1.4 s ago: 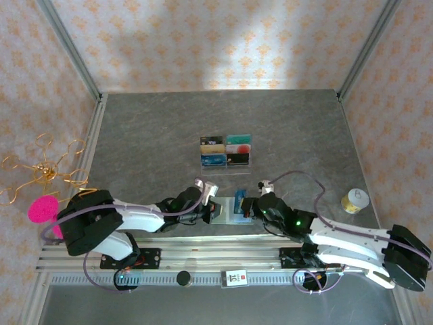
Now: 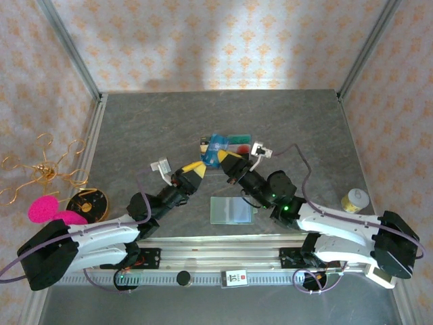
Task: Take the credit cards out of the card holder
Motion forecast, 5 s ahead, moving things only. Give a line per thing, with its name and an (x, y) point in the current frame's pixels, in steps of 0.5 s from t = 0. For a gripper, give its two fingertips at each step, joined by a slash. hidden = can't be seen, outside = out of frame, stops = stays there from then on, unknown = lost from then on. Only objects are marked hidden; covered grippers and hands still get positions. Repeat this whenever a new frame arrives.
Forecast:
blue credit card: (216, 150) (206, 155) (206, 149) (210, 150) (214, 154) (218, 158) (218, 159) (217, 158) stops
robot's left gripper: (203, 163)/(204, 165) (204, 163)/(204, 164) (200, 158)/(200, 158) (216, 156)/(216, 156) (211, 165)/(211, 165) (214, 160)/(214, 160) (214, 156)/(214, 156) (212, 158)/(212, 158) (212, 157)/(212, 157) (210, 154)/(211, 156) (208, 151)/(209, 154)
robot's right gripper: (220, 151)/(220, 151) (210, 157)/(210, 157) (227, 159)/(231, 159) (247, 172)/(251, 172) (251, 164)/(256, 165) (256, 158)/(261, 159) stops

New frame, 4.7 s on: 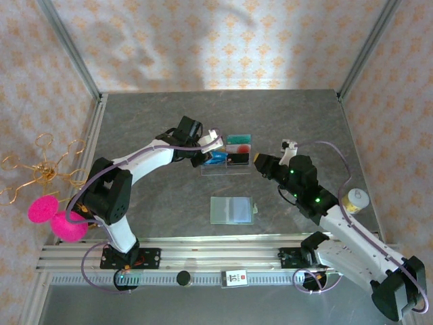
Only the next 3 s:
robot's left gripper: (209, 153)/(210, 155) (207, 150)/(209, 154) (208, 145)/(212, 152) (187, 128)/(208, 142) (132, 145)/(157, 142) (121, 156)/(145, 152) (117, 152)/(141, 145)
robot's right gripper: (257, 155)/(261, 156) (258, 155)/(262, 156) (257, 155)/(264, 157) (259, 154)/(277, 160) (286, 151)/(305, 164) (301, 146)/(323, 160) (303, 151)/(325, 161)

